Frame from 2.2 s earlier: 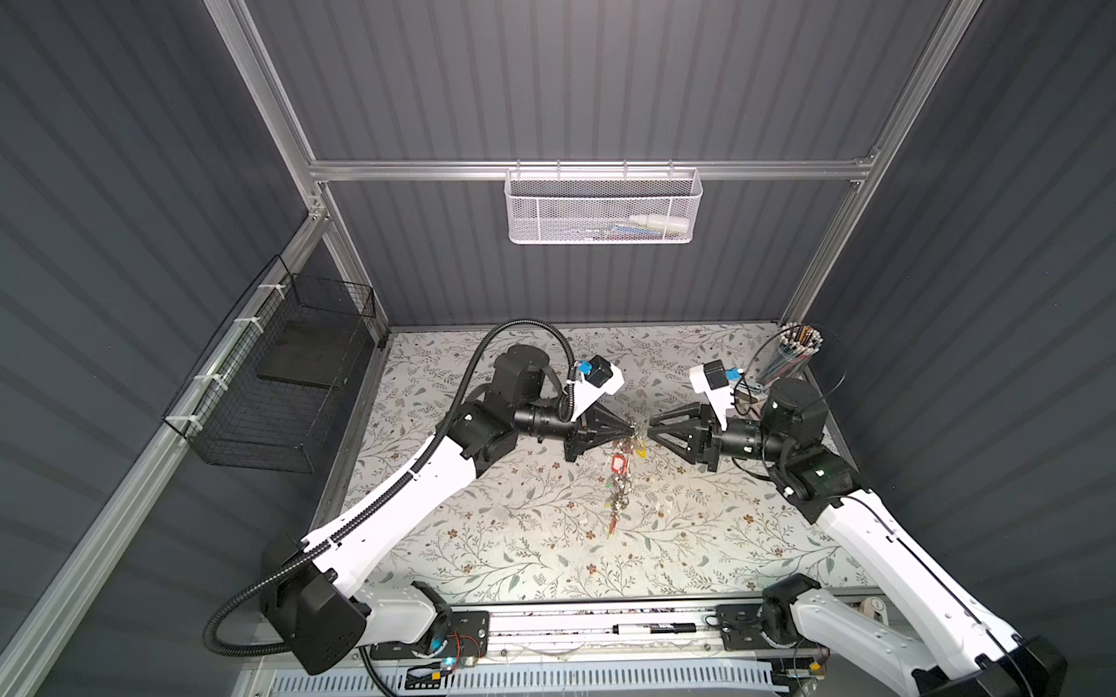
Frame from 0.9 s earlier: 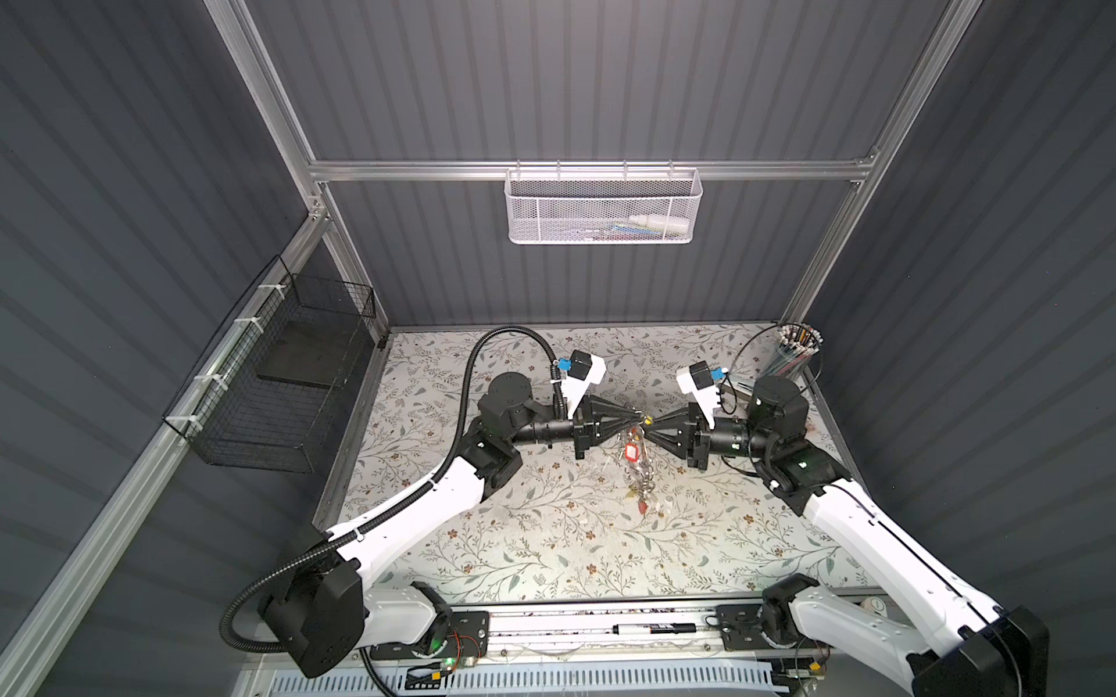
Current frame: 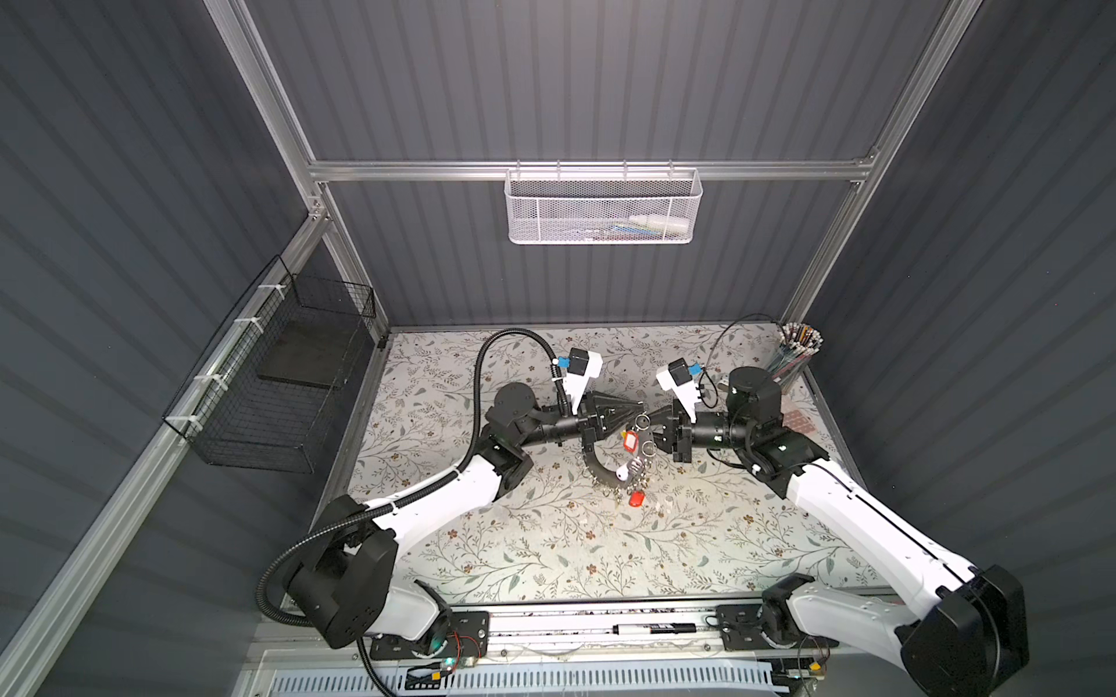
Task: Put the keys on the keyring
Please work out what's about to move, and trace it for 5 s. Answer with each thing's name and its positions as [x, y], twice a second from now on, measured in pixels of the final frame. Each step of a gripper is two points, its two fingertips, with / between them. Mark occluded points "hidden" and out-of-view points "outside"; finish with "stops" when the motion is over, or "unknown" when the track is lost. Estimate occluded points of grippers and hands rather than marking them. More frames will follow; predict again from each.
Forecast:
large metal keyring with tagged keys: [617, 453] [631, 452] [641, 455] [640, 456] [637, 454] [638, 456] [635, 457] [631, 459] [627, 463] [622, 476] [621, 479]
robot's left gripper: [644, 409]/[644, 409] [639, 414]/[639, 414] [639, 416]/[639, 416] [640, 416]/[640, 416] [641, 416]/[641, 417] [641, 415]/[641, 415] [641, 415]/[641, 416] [640, 415]/[641, 416] [619, 408]/[625, 424] [618, 414]/[621, 430] [621, 424]/[623, 437]
robot's right gripper: [627, 429]/[627, 428] [641, 429]/[644, 423] [660, 422]/[666, 415] [655, 429]/[659, 419] [646, 430]/[651, 419] [649, 423]/[652, 414] [644, 421]/[645, 416] [643, 418]/[643, 418] [640, 429]/[640, 429] [633, 439]/[633, 439] [632, 443]/[632, 442]

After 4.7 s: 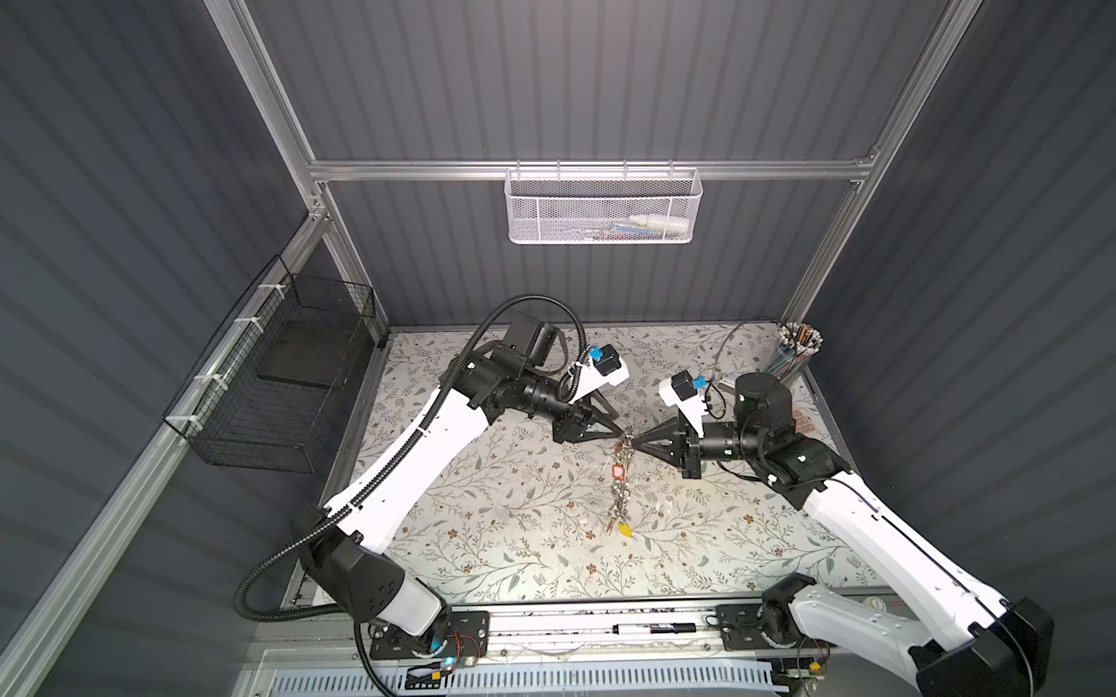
large metal keyring with tagged keys: [621, 479] [621, 479] [623, 481] [623, 483] [625, 475] [630, 458] [623, 451] [621, 450] [630, 455] [640, 460] [629, 465]
robot's left gripper: [617, 418]/[620, 434] [626, 431]/[628, 441] [628, 440]/[628, 441] [626, 440]/[626, 440] [627, 429]/[627, 430] [628, 417]/[628, 417] [625, 410]/[625, 410] [625, 411]/[625, 412] [621, 419]/[621, 419] [622, 426]/[622, 426] [621, 432]/[621, 432]
robot's right gripper: [632, 442]/[632, 442] [632, 443]/[632, 443] [632, 443]/[632, 442] [646, 431]/[649, 420] [644, 441]/[646, 430] [630, 438]/[633, 428] [629, 434]/[632, 422] [629, 431]/[629, 428] [634, 429]/[635, 427] [635, 420]/[636, 417] [641, 414]/[643, 411]

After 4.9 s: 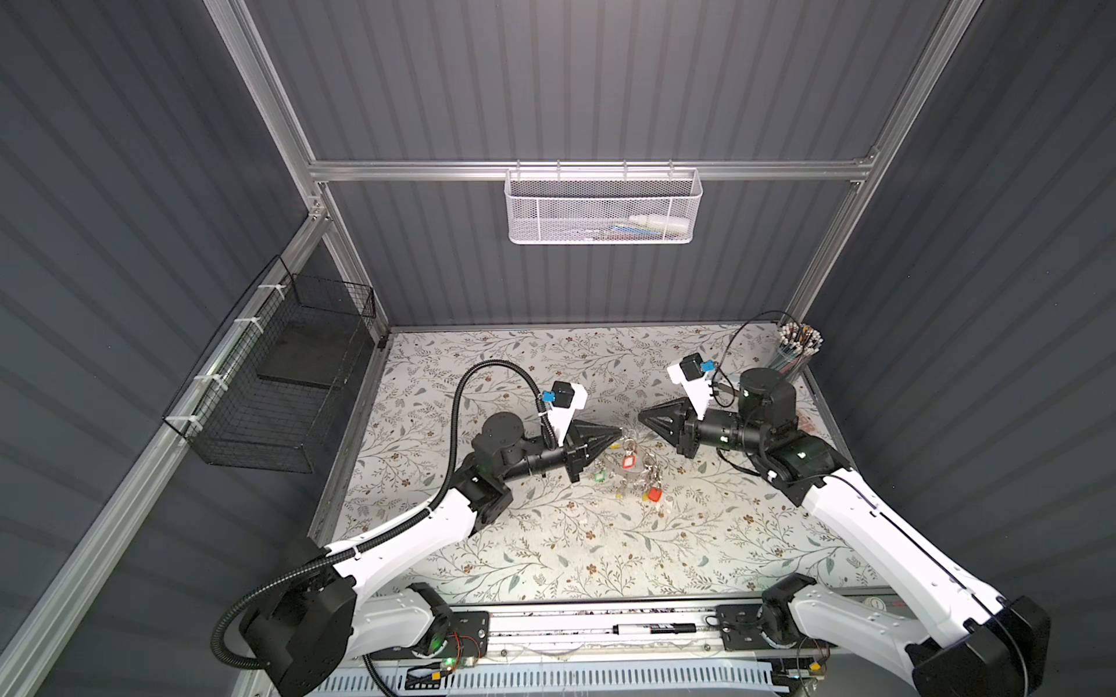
large metal keyring with tagged keys: [628, 467] [634, 458] [647, 441] [653, 434] [636, 441] [616, 448] stops
robot's left gripper: [621, 432]/[621, 433] [620, 429]/[620, 429] [637, 407]/[638, 407] [655, 388]/[655, 388] [592, 431]/[597, 431] [464, 414]/[504, 398] [396, 458]/[438, 441] [420, 427]/[461, 418] stops
robot's right gripper: [640, 416]/[642, 413] [658, 407]/[670, 399] [681, 423]/[709, 417] [688, 421]/[722, 421] [684, 427]/[715, 429] [726, 409]/[767, 422] [755, 422]/[799, 438] [743, 408]/[786, 417] stops

